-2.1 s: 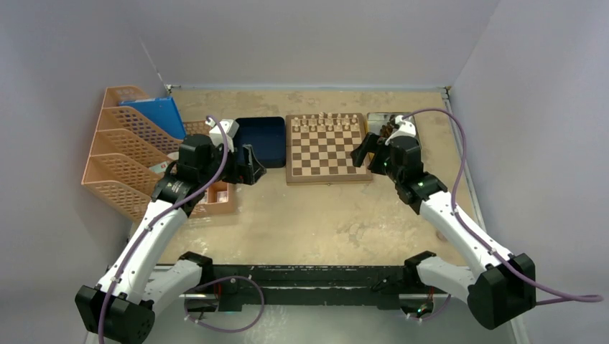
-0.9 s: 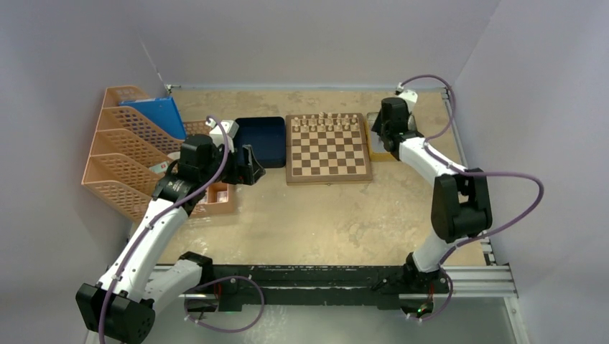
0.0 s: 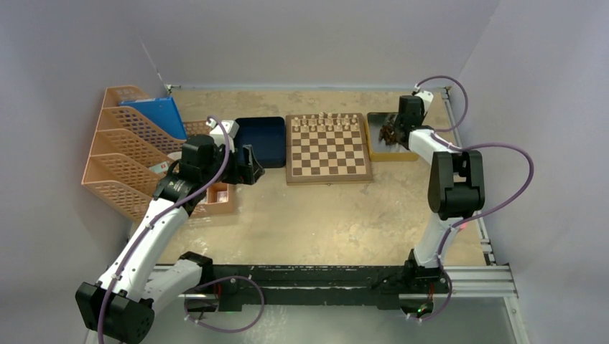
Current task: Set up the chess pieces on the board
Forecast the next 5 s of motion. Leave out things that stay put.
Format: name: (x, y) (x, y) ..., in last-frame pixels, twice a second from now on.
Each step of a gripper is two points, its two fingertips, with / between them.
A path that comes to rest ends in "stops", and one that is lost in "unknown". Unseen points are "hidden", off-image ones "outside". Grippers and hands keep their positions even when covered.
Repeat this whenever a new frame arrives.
robot's right gripper: (401, 125)/(410, 128) (398, 131)/(405, 133) (399, 130)/(403, 132) (402, 131)/(404, 132) (406, 127)/(408, 128) (402, 120)/(405, 121) (370, 114)/(373, 114) (346, 141)/(349, 141) (339, 157)/(342, 157) (343, 163)/(346, 163) (344, 162)/(346, 162)

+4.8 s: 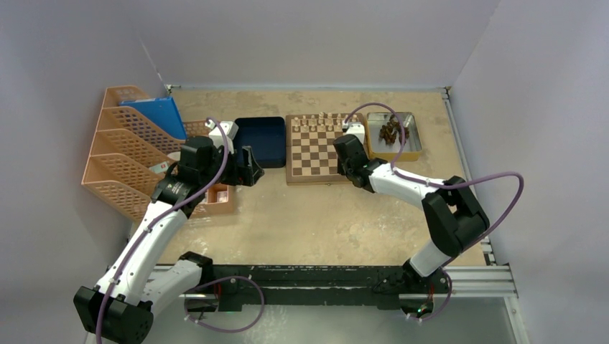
robot's right gripper: (344, 162)/(346, 162) (343, 161)/(346, 161) (340, 162)/(349, 162) (343, 164)/(346, 164) (334, 161)/(337, 161) (334, 164)/(336, 164) (329, 162)/(338, 160) (336, 131)/(345, 131) (386, 116)/(393, 118) (383, 127)/(390, 129) (383, 129)/(389, 130)

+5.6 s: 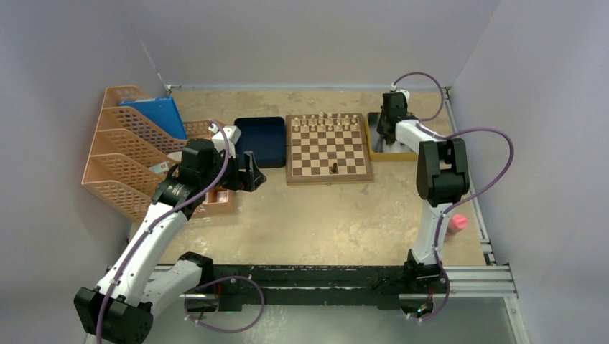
dark brown chess piece: (384, 137) (385, 138) hidden hidden hidden hidden hidden hidden hidden (352, 169) (352, 169)
robot's right gripper: (385, 130)/(387, 130) (392, 118)/(393, 119) (374, 125)/(376, 125) (361, 149)/(363, 149) (351, 159)/(353, 159) (351, 160)/(353, 160) (351, 162)/(354, 163) (351, 164)/(356, 164) (349, 160)/(357, 160) (365, 124)/(374, 126) (380, 128)/(389, 130)

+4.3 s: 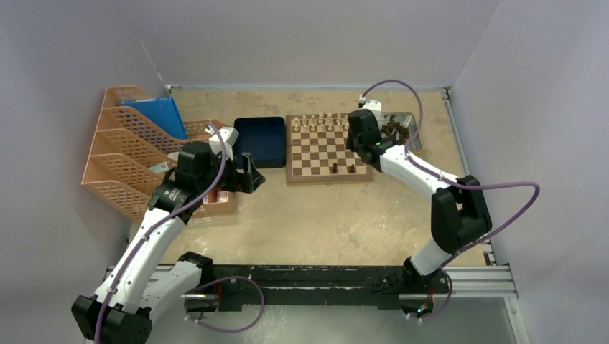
robot's right gripper: (353, 139)/(362, 140) (377, 121)/(386, 123) (381, 129)/(390, 131) (383, 125)/(389, 126) (384, 125)/(388, 126) (384, 125)/(387, 126) (387, 112)/(389, 113) (367, 123)/(370, 123) (366, 153)/(368, 153) (364, 155)/(367, 156) (359, 160)/(363, 161)

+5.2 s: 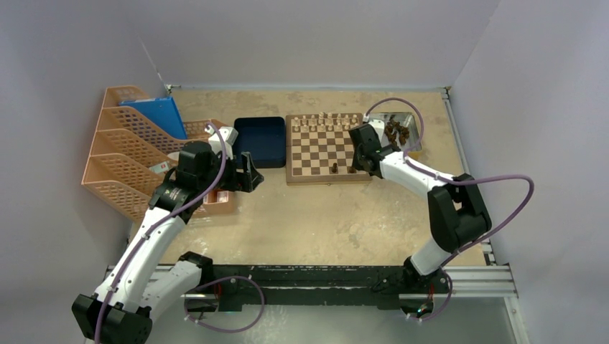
robot's right gripper: (360, 162)/(363, 163) (361, 164)/(365, 164) (361, 165)/(364, 166) (360, 166)/(363, 166) (359, 166)/(363, 167) (359, 166)/(365, 167) (368, 129)/(374, 131) (397, 131)/(404, 134) (392, 133)/(400, 136) stops

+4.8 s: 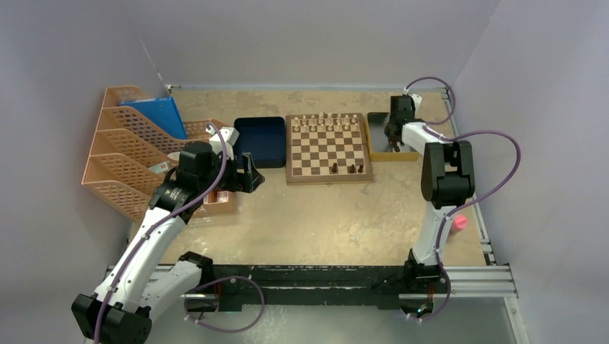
dark brown chess piece: (392, 140) hidden hidden hidden hidden hidden hidden hidden hidden hidden (344, 168)
robot's right gripper: (395, 133)/(398, 134) (396, 133)/(398, 134) (384, 122)/(387, 122) (359, 129)/(361, 129) (343, 155)/(346, 155) (343, 159)/(346, 159) (343, 161)/(346, 161) (342, 163)/(345, 163) (341, 163)/(347, 163) (341, 160)/(347, 161) (360, 134)/(367, 135)

